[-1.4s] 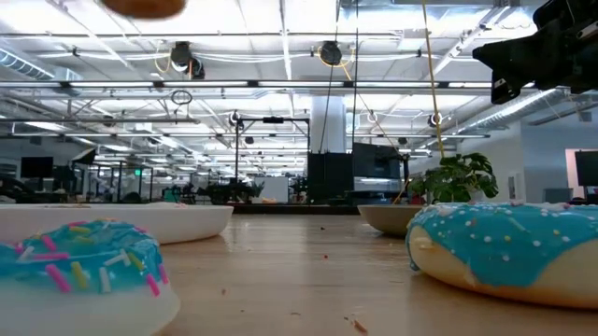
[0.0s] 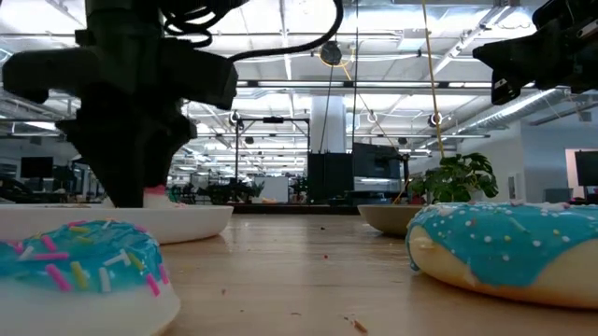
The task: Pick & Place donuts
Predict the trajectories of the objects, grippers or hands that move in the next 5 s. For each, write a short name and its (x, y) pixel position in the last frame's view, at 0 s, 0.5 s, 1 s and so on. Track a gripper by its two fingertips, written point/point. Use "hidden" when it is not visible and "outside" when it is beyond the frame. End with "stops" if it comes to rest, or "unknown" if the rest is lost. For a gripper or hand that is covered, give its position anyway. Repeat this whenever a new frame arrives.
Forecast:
robot's left gripper: (154, 217)/(133, 221) (157, 222)/(136, 228) (150, 231)/(126, 240) (176, 202)/(149, 209) (206, 73)/(199, 47) (189, 30)/(189, 29) outside outside outside outside (204, 154)/outside

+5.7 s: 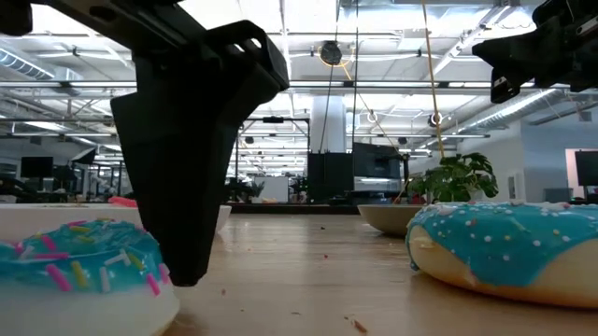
small blue-frosted donut with sprinkles: (79, 285) (65, 279) (159, 28) hidden hidden hidden (136, 109) (111, 186) (105, 209) stops
robot's left gripper: (191, 287)/outside (123, 317)/outside (187, 80)/(141, 45) outside outside outside (151, 133)/(148, 129) (133, 201)/(129, 200) (120, 219)/(117, 220) (124, 216)/(111, 216) (155, 157)/(145, 146)

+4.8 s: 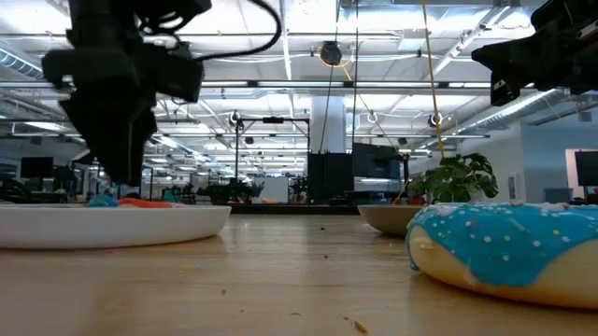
robot's left gripper: (137, 197)/(124, 195) (226, 53)/(220, 39) outside outside (167, 67)/(167, 67) (172, 59)/(171, 59) (175, 72)/(174, 72) (176, 73)/(174, 74) (175, 82)/(173, 82) (175, 81)/(173, 81) (175, 86)/(173, 86)
robot's right gripper: (480, 57)/(480, 57) (480, 57)/(480, 57) (480, 57)/(480, 57) (480, 57)/(480, 57) (480, 55)/(480, 55) (485, 54)/(485, 54) (509, 45)/(509, 45) (479, 7)/(479, 7) outside outside outside

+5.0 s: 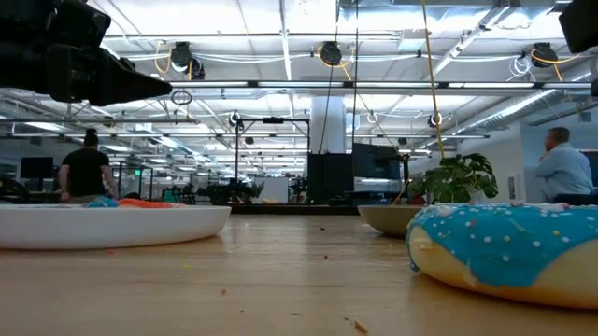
large pink-frosted donut: hidden hidden hidden hidden hidden hidden (549, 81) (447, 107) (438, 172) (449, 198) (454, 208)
robot's right gripper: outside outside outside outside outside outside (557, 97)/(554, 98) (425, 112)/(424, 113) (420, 167)/(420, 168) (442, 197)/(441, 198) (441, 199)/(440, 200)

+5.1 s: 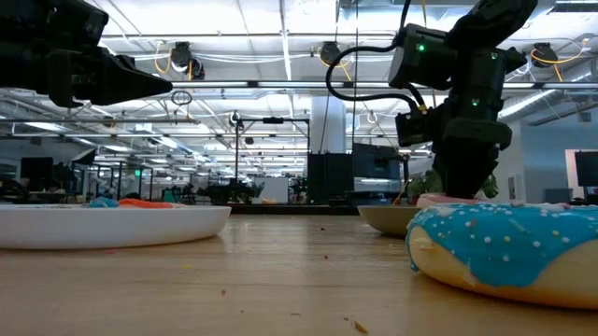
large pink-frosted donut: (454, 209) (446, 211) (440, 213) stops
robot's right gripper: (441, 199)/(439, 200) (440, 184)/(436, 186) (443, 160)/(438, 163) (472, 98)/(471, 98) (593, 79)/(592, 79) outside outside outside outside outside outside

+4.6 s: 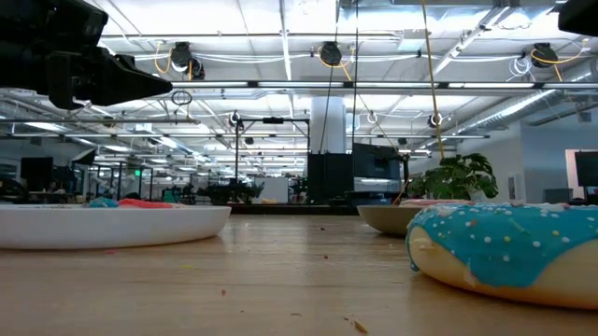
large chocolate-frosted donut: hidden hidden hidden hidden hidden (596, 34) (581, 54) (494, 147) (518, 196) (519, 199) (515, 203)
robot's right gripper: outside outside outside outside outside outside (574, 71)/(570, 73) (480, 141)/(479, 141) (498, 189)/(496, 190) (498, 189)/(492, 190) (495, 189)/(481, 191)

